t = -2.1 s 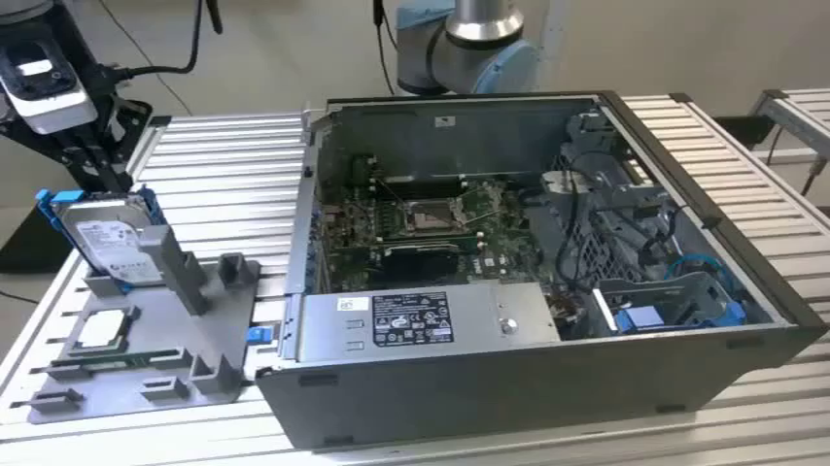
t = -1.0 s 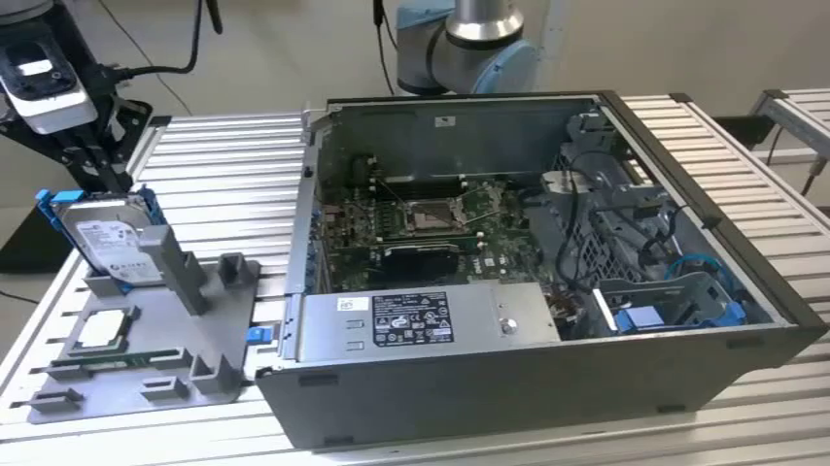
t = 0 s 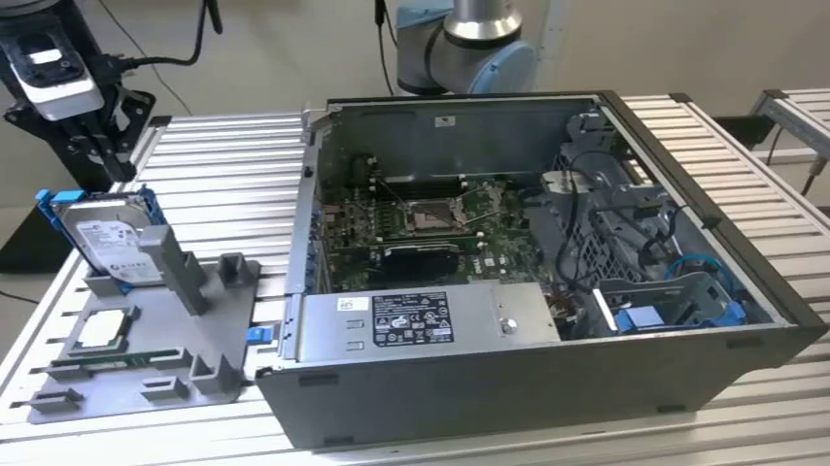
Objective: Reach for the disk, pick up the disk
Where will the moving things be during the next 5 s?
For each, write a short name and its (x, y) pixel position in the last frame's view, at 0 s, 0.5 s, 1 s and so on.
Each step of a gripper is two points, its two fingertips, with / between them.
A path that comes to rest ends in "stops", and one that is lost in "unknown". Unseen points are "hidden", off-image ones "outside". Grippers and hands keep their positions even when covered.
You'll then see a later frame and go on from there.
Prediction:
gripper: (124, 183)/(124, 183) (106, 181)/(106, 181) (84, 184)/(84, 184) (71, 191)/(71, 191) (60, 195)/(60, 195) (54, 196)/(54, 196) stops

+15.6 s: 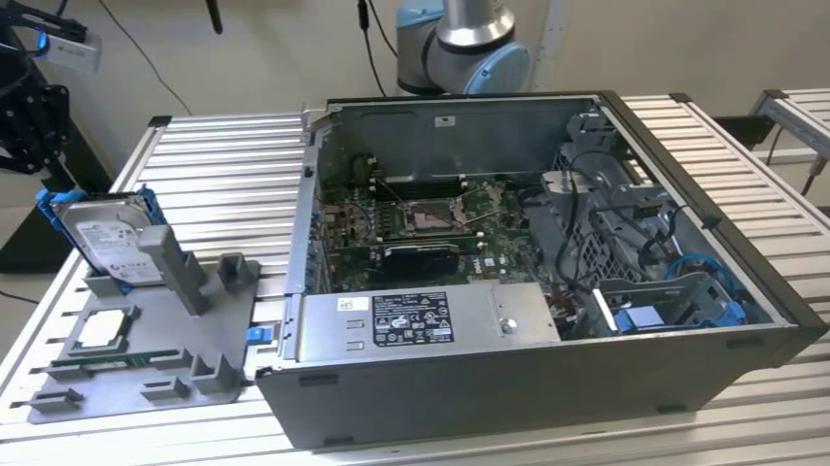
gripper: (60, 196)/(60, 196) (60, 196)/(60, 196) (61, 196)/(61, 196) (63, 200)/(63, 200) (67, 205)/(67, 205) (80, 176)/(44, 229) (84, 182)/(50, 235) (87, 186)/(54, 239) (90, 189)/(57, 242) stops

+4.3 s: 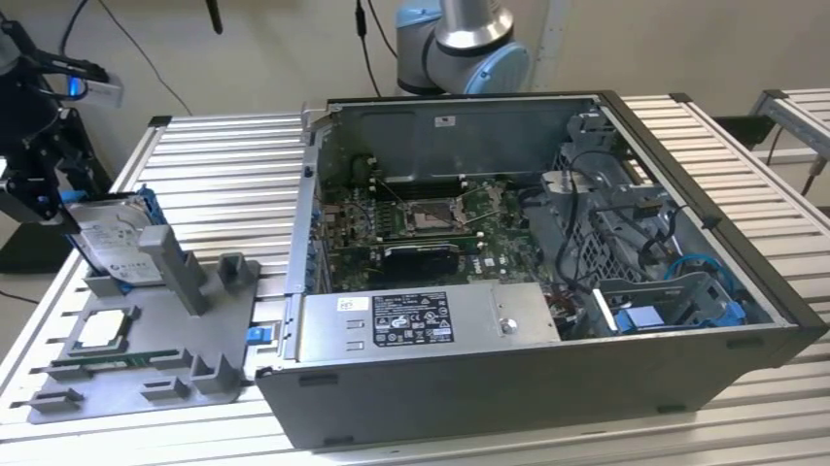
gripper: (91, 191)/(58, 244) (92, 193)/(60, 246) (94, 195)/(63, 248) (95, 198)/(65, 251) (97, 200)/(67, 253) (100, 203)/(71, 256) (102, 207)/(74, 260) (105, 209)/(77, 262) stops

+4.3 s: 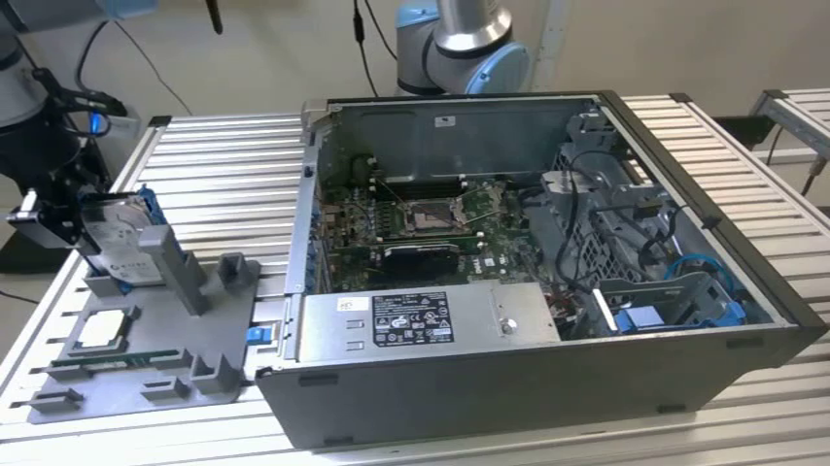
gripper: (107, 212)/(81, 265) (108, 212)/(82, 266) (108, 213)/(83, 266) (108, 213)/(83, 267) (102, 245)/(102, 245) stops

